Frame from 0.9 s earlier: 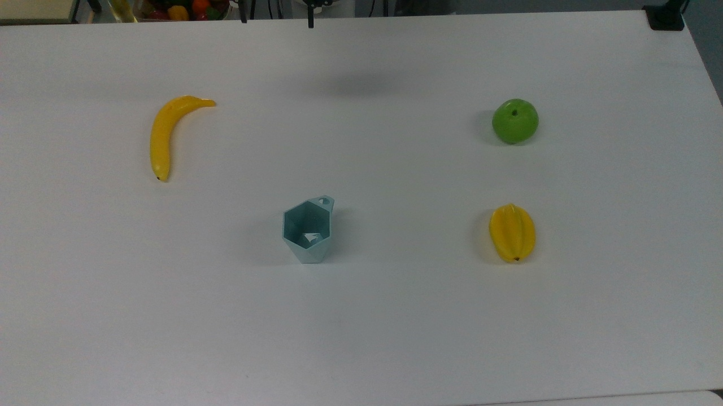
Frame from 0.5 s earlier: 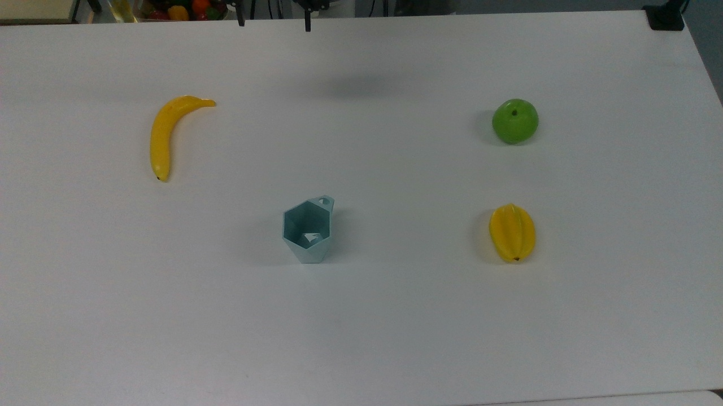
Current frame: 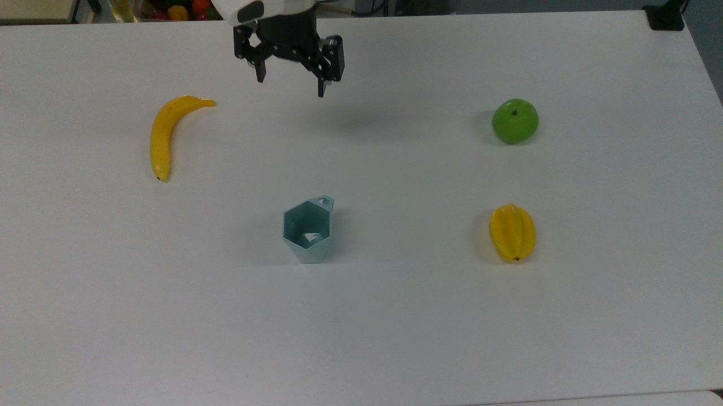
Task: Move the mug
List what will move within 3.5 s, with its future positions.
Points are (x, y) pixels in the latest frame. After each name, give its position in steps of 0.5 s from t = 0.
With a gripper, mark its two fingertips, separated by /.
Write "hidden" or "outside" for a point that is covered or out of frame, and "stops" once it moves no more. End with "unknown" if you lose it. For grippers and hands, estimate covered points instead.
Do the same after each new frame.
light blue hexagonal mug: (308, 230) (308, 230) (308, 230) (314, 237) (315, 195) (319, 155) (324, 135) (324, 134)
gripper: (264, 76)/(319, 89) (304, 145)/(352, 163) (314, 200)/(353, 216) (328, 218)/(339, 223) (317, 199)/(329, 204) (330, 131)/(342, 134) (320, 105)/(348, 114) (301, 77)/(351, 88)

